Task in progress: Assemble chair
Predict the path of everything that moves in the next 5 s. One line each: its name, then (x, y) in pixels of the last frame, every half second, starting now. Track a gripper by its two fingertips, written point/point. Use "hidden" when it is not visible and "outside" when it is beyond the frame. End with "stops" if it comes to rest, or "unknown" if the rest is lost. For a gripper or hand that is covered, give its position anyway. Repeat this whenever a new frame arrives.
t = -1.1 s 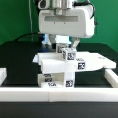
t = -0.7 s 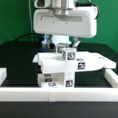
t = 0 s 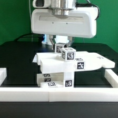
gripper: (57, 50)/(65, 51) (58, 50)/(64, 51) (60, 50)/(62, 51) (62, 50)/(60, 51) (63, 50)/(60, 51) (65, 49)/(60, 52) (61, 48)/(65, 51) (57, 48)/(69, 51) (54, 48)/(71, 51) (57, 49)/(65, 50) (58, 49)/(64, 50)

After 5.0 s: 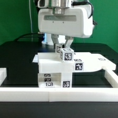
white tagged chair nut: (61, 49) (62, 49) stops
white chair assembly: (69, 67) (67, 67) (64, 68) (63, 68) (63, 68) (63, 68) (63, 68) (63, 68) (61, 67) (59, 67) (59, 67)
gripper: (58, 49)/(64, 50) (60, 49)/(63, 51) (64, 50)/(61, 51) (65, 49)/(62, 52) (62, 48)/(68, 51) (57, 48)/(72, 51) (53, 49)/(72, 51) (55, 49)/(69, 51) (58, 49)/(66, 50) (59, 49)/(65, 51) (55, 48)/(69, 51)

